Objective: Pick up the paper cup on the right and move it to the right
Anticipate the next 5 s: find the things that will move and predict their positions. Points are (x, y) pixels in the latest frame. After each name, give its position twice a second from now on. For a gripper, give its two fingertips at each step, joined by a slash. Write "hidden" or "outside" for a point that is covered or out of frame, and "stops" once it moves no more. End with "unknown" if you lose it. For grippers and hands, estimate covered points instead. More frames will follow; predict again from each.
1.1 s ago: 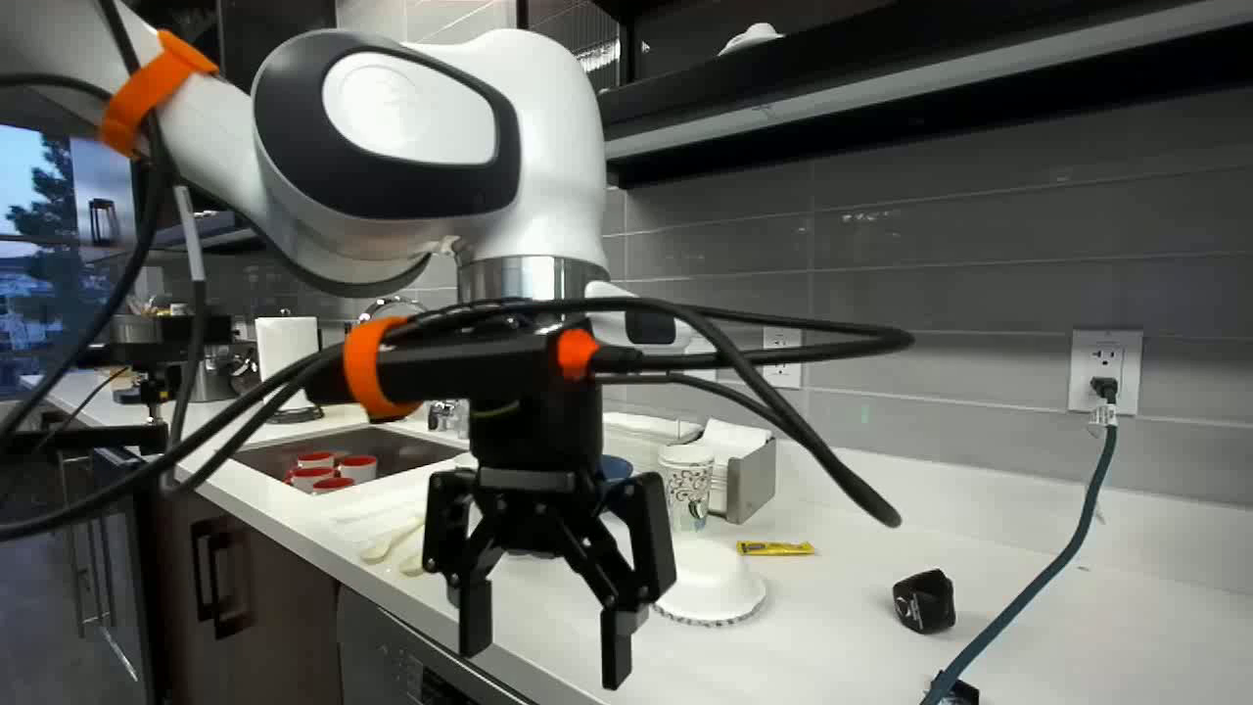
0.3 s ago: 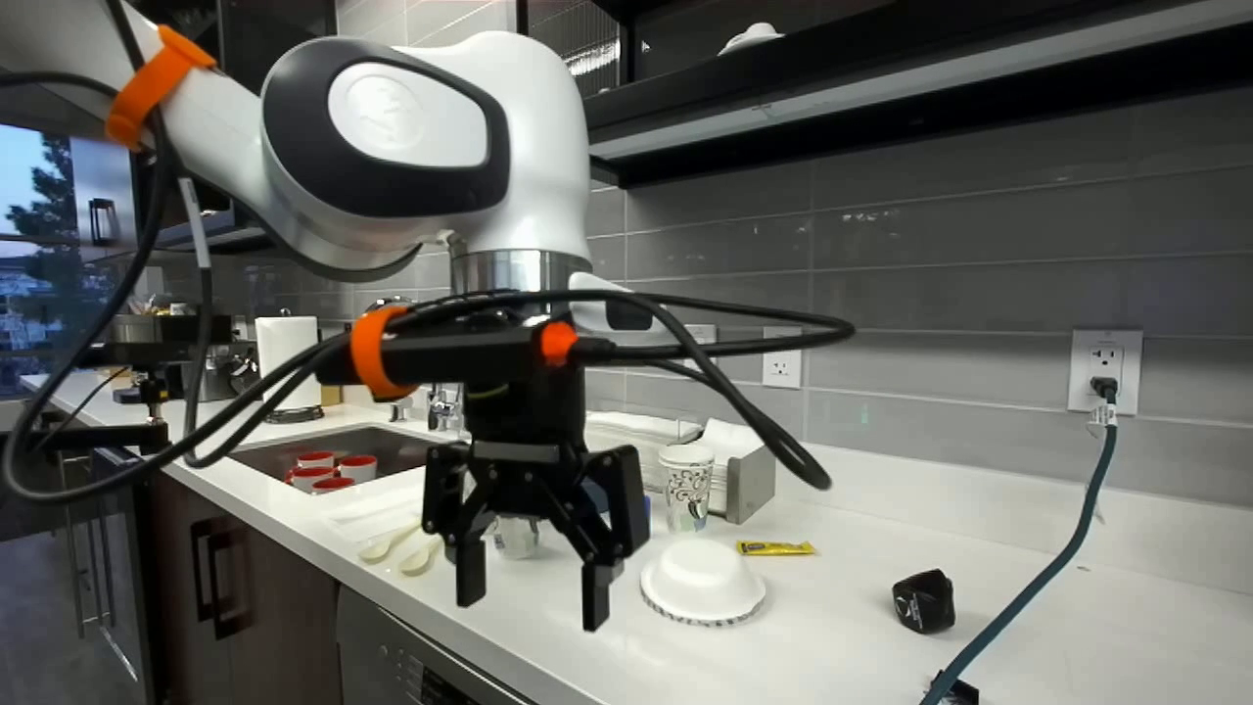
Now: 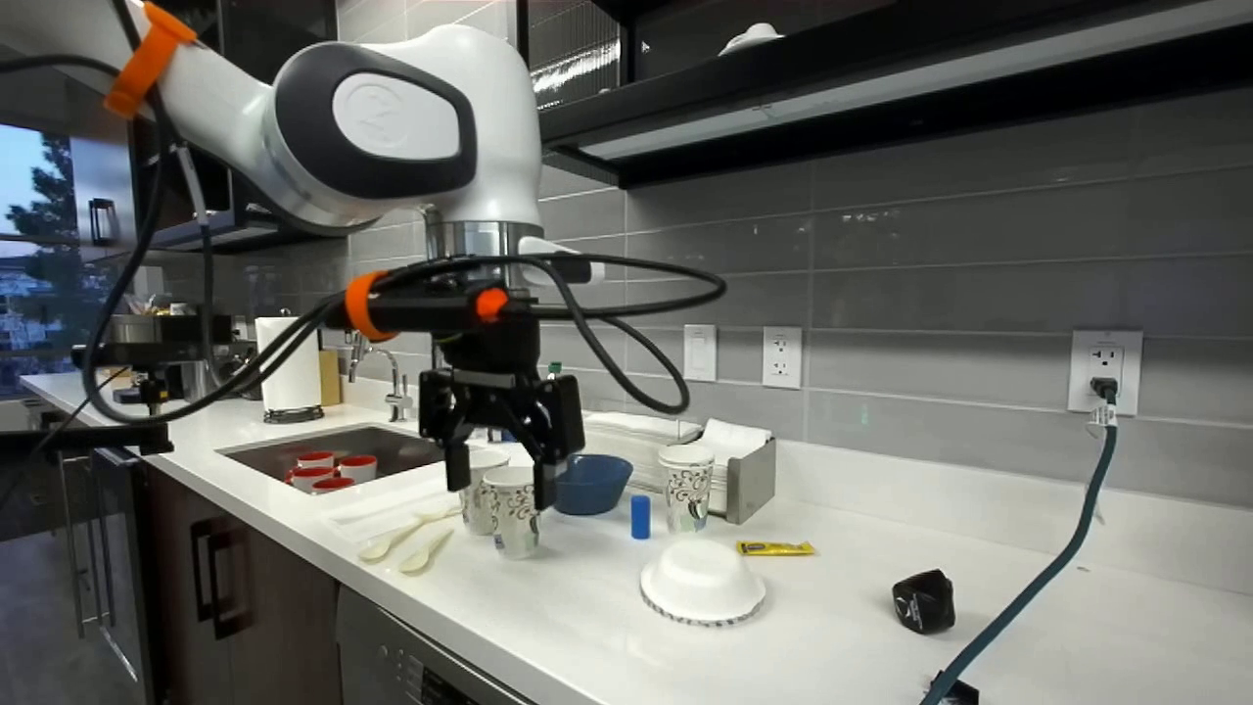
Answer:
patterned paper cup: (515, 511) (515, 511) (515, 511) (515, 511) (515, 511) (515, 511) (515, 511) (515, 511) (515, 506) (518, 497) (591, 485)
gripper: (547, 508)/(467, 492) (536, 428)/(479, 417) (519, 423)/(473, 414) (489, 425)/(459, 412) (511, 436)/(481, 416) (527, 454)/(497, 434) (542, 488)/(514, 468) (542, 499)/(521, 483) (534, 506)/(526, 499) (530, 483)/(529, 482) (573, 456)/(572, 456)

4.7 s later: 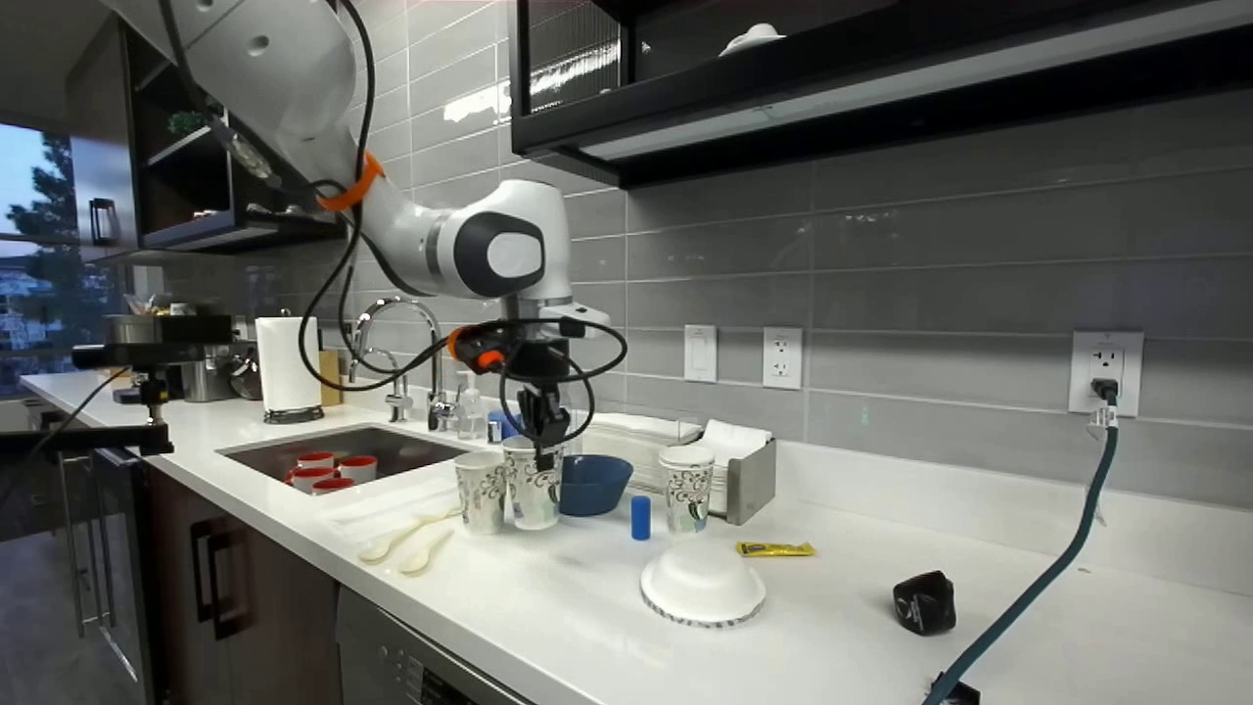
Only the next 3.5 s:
patterned paper cup: (533, 484) (620, 485) (707, 487) (790, 495) (832, 528) (850, 550) stops
gripper: (546, 468)/(545, 467) (573, 457)/(572, 456) (679, 455)/(679, 454) (789, 483)/(789, 482) (827, 525)/(828, 524) (830, 543)/(841, 535) (815, 453)/(838, 431) (684, 434)/(696, 409)

